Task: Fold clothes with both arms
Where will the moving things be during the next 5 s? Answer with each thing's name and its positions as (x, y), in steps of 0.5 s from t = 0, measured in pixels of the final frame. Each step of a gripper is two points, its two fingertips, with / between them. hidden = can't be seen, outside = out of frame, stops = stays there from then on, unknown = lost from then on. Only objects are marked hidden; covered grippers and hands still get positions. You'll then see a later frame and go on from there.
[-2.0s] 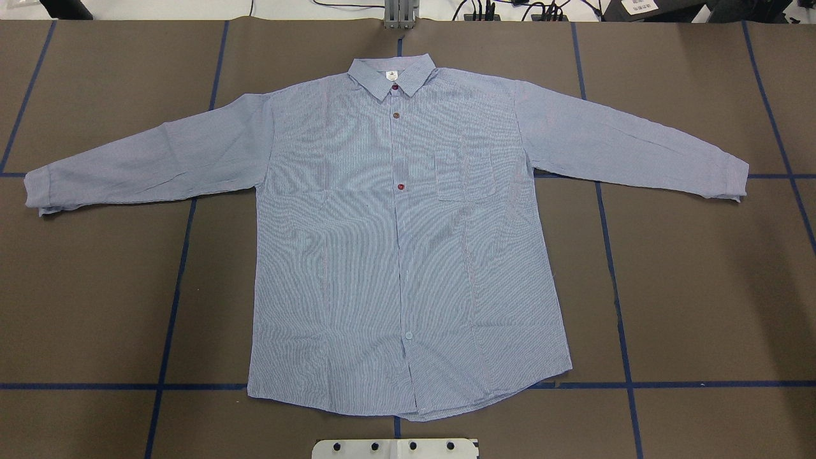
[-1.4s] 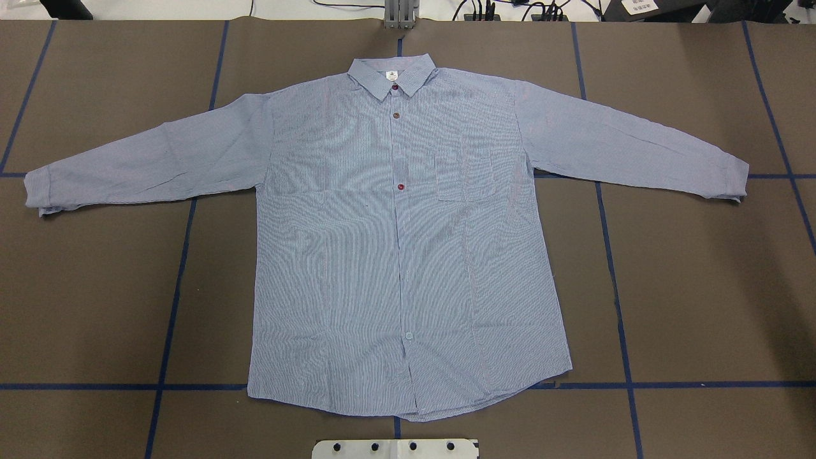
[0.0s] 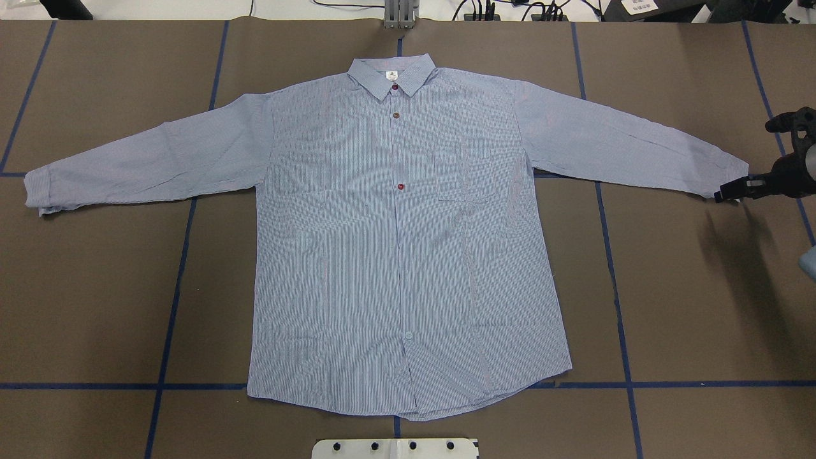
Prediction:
robot's right gripper: (716, 199)/(751, 195) (719, 201)/(749, 197) (721, 203)/(748, 198) (720, 199)/(744, 194) (724, 196)/(746, 190) (731, 198)/(751, 193) (744, 188)/(765, 184) (746, 179)/(771, 182) (740, 177)/(764, 185) (733, 186)/(755, 196) (733, 187)/(752, 196)

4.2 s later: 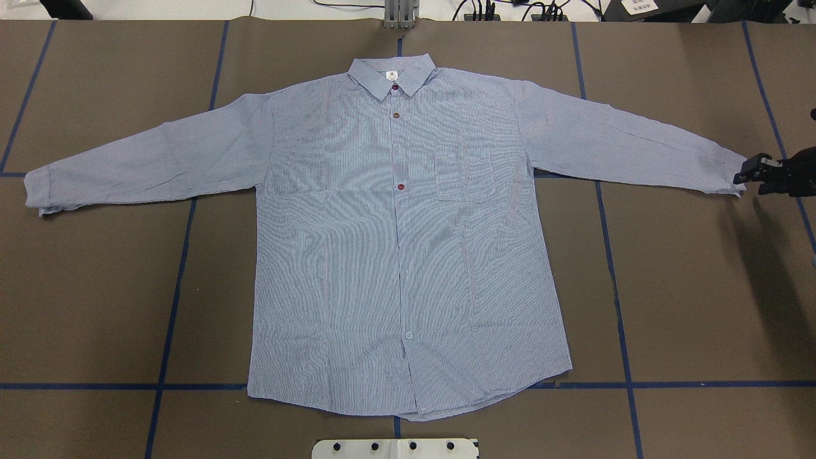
blue striped shirt: (396, 228) (396, 228) (396, 228) (396, 228) (396, 228) (396, 228) (394, 228) (388, 229) (381, 232) (376, 234) (374, 234)
robot's right gripper: (735, 180)/(759, 190) (732, 189)/(754, 199) (733, 186)/(752, 195) (732, 187)/(751, 195) (732, 189)/(746, 195) (734, 187)/(734, 187) (711, 158)/(711, 158) (645, 94)/(645, 94) (530, 69)/(530, 69) (425, 50)/(426, 50) (326, 86)/(328, 87)

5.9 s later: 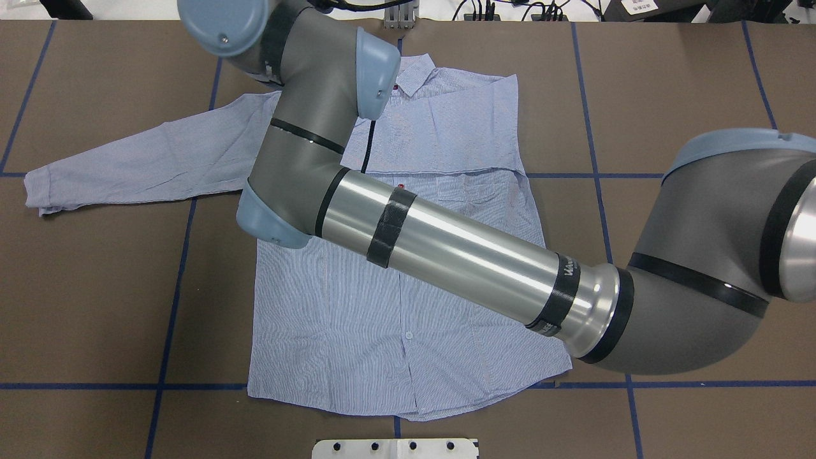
robot's left gripper: outside outside outside outside/(8, 168) outside/(29, 180) outside/(35, 195) (14, 202)/(52, 209) (25, 208)/(62, 214) (30, 208)/(63, 214) (37, 209)/(61, 214) (59, 203)/(60, 203)
robot's right gripper: (277, 71)/(327, 94) (370, 90)/(422, 104) (524, 120)/(579, 123) (657, 158)/(709, 154) (714, 177)/(763, 173) stops

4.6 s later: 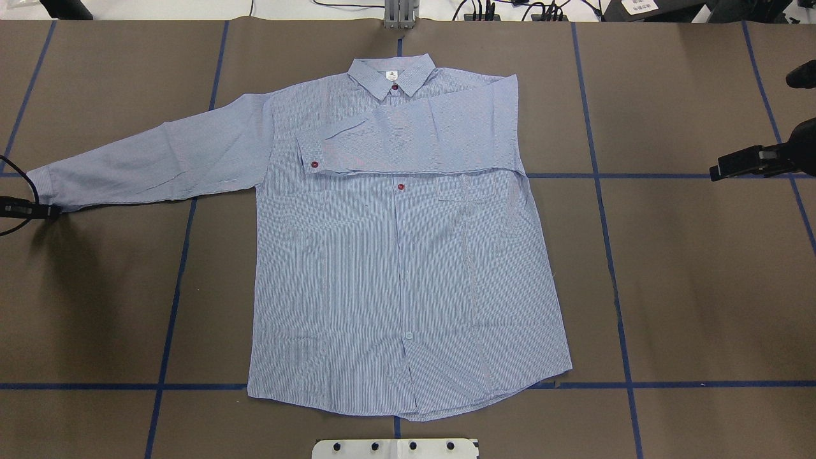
blue striped shirt: (372, 236) (373, 236) (380, 236) (389, 238) (399, 243) stops
robot's left gripper: (44, 209)/(59, 212) (63, 199)/(65, 199) (100, 162)/(102, 162) (212, 132)/(214, 132) (355, 128)/(357, 128) (422, 121)/(424, 121) (441, 128)/(461, 120) (463, 136)/(513, 114) (411, 160)/(464, 145) (288, 224)/(342, 219) (217, 273)/(270, 272)
robot's right gripper: (712, 175)/(762, 172) (712, 175)/(762, 172) (712, 175)/(762, 171) (712, 175)/(762, 172) (712, 175)/(762, 172) (712, 175)/(762, 172) (712, 176)/(762, 172) (711, 174)/(760, 171) (675, 172)/(724, 176) (622, 220)/(672, 230) (590, 279)/(642, 291)

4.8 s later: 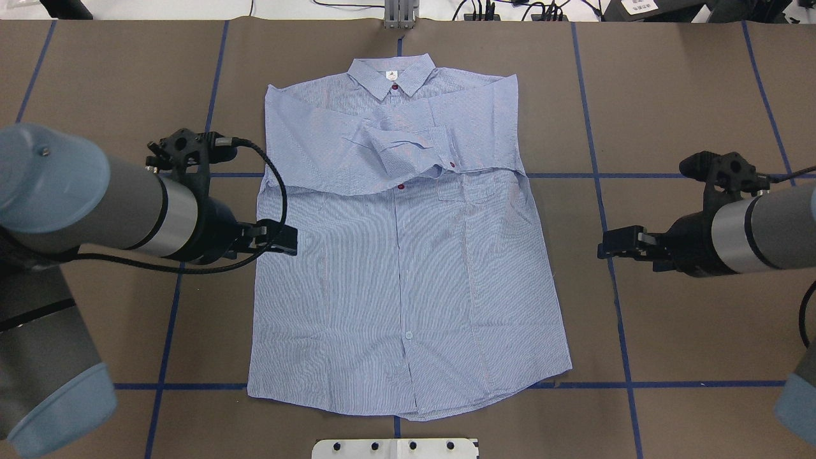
robot's left gripper: (242, 250)/(296, 247) (199, 310)/(249, 308) (213, 360)/(261, 347) (237, 366)/(274, 352) (245, 377)/(277, 365) (245, 381)/(276, 370) (246, 385)/(275, 375) (251, 389)/(276, 381) (265, 385)/(265, 385) (263, 391)/(264, 391) (264, 392)/(264, 392)
robot's right gripper: (601, 252)/(652, 263) (579, 304)/(632, 316) (577, 313)/(630, 324) (576, 312)/(629, 324) (576, 312)/(629, 323) (577, 312)/(630, 324) (577, 313)/(630, 324) (577, 313)/(630, 324) (576, 314)/(629, 325) (571, 326)/(623, 338) (568, 336)/(620, 347)

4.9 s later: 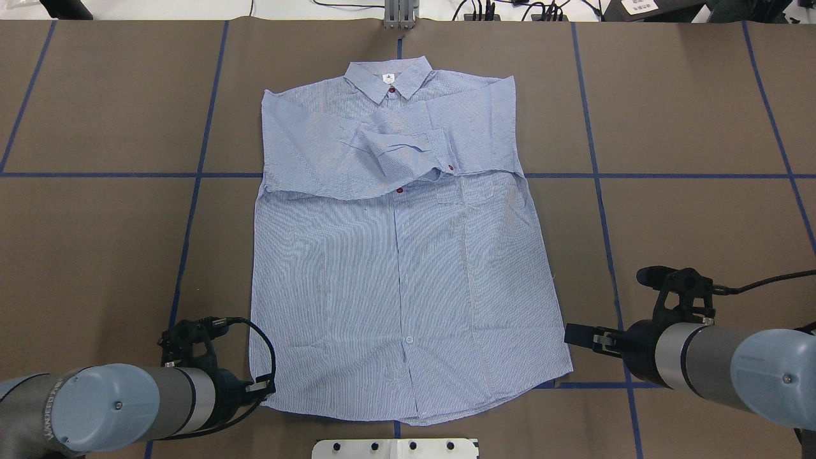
blue striped shirt: (400, 249) (400, 249) (400, 249) (400, 249) (400, 249) (400, 249) (400, 250) (402, 257) (411, 295) (417, 325) (416, 314)
robot's left gripper: (264, 392)/(264, 392) (265, 392)/(266, 392) (267, 392)/(268, 391) (267, 392)/(268, 392) (268, 392)/(268, 392) (268, 392)/(268, 391) (269, 392)/(270, 392) (273, 393)/(273, 393) (269, 442)/(269, 441) outside (239, 364)/(239, 364)
robot's right gripper: (568, 334)/(620, 345) (568, 348)/(613, 358) (570, 362)/(600, 370) (561, 362)/(585, 369) (560, 360)/(583, 366) (556, 361)/(573, 366) (562, 362)/(566, 363) (563, 361)/(563, 361) (608, 392)/(608, 392) (643, 395)/(643, 395) (611, 290)/(611, 290)

